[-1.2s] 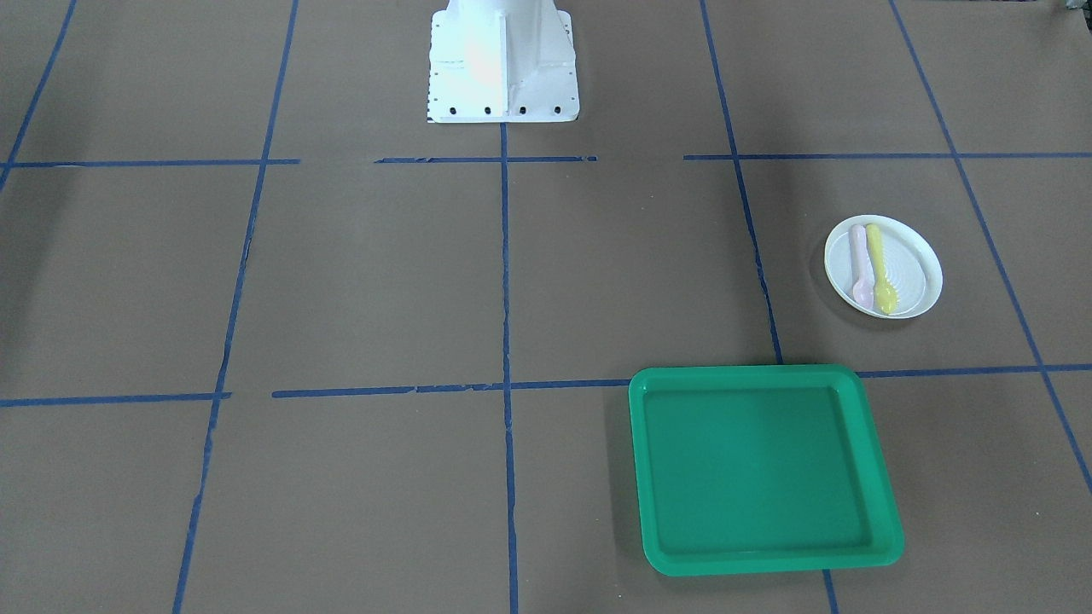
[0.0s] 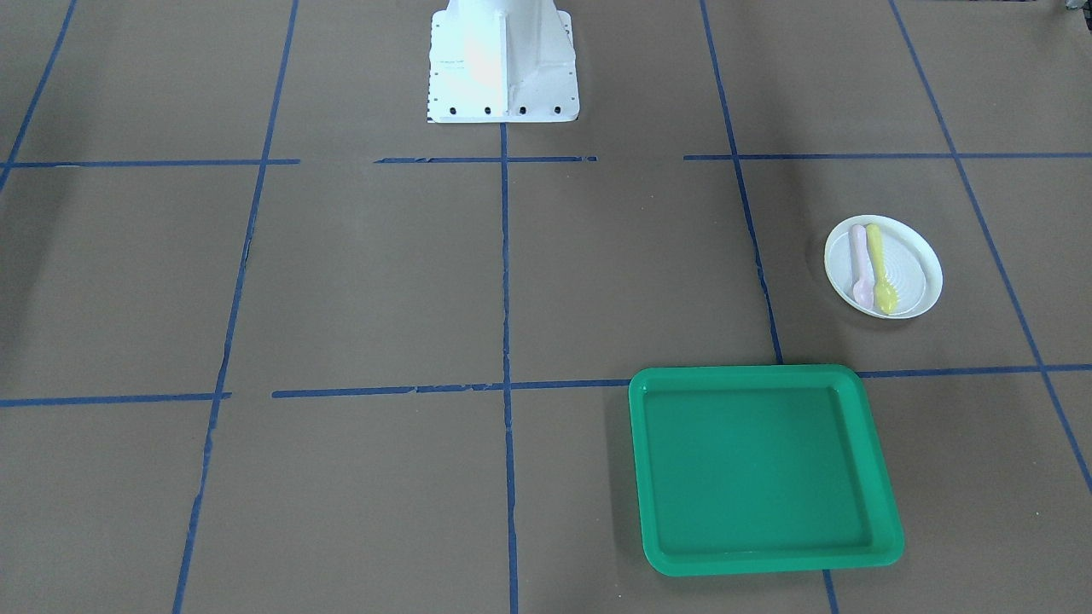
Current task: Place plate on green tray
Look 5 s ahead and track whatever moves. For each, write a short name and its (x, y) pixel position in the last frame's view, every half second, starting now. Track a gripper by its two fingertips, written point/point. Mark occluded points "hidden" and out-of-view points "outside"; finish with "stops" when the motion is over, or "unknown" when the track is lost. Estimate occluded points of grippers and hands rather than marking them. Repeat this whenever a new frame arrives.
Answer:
white plate: (882, 266) (882, 266) (882, 266) (882, 266) (882, 266) (847, 267) (816, 320) (788, 389) (760, 457) (755, 469) (754, 472)
yellow plastic spoon: (880, 269) (880, 269) (880, 269) (880, 269) (880, 269) (852, 271) (822, 324) (792, 392) (762, 461) (757, 471) (756, 471)
pink plastic spoon: (860, 268) (860, 268) (860, 268) (860, 268) (860, 268) (826, 272) (798, 329) (773, 403) (748, 477) (743, 489) (743, 491)
robot's left gripper: outside (1080, 238)/(1027, 237) (987, 255)/(939, 261) (960, 266)/(917, 271) (943, 269)/(918, 272) (903, 264)/(901, 264) (822, 300)/(821, 300) (792, 396)/(791, 397) (783, 416)/(782, 417) (809, 423)/(802, 432) (856, 383)/(821, 406)

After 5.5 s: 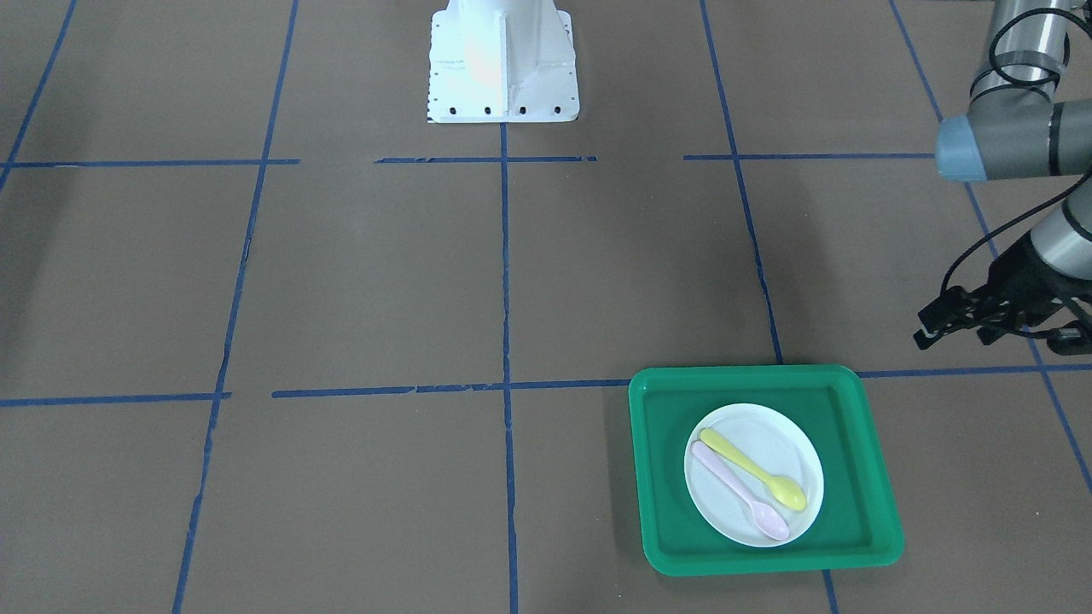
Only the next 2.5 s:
robot's left gripper: (984, 341)/(923, 345) outside outside outside outside outside

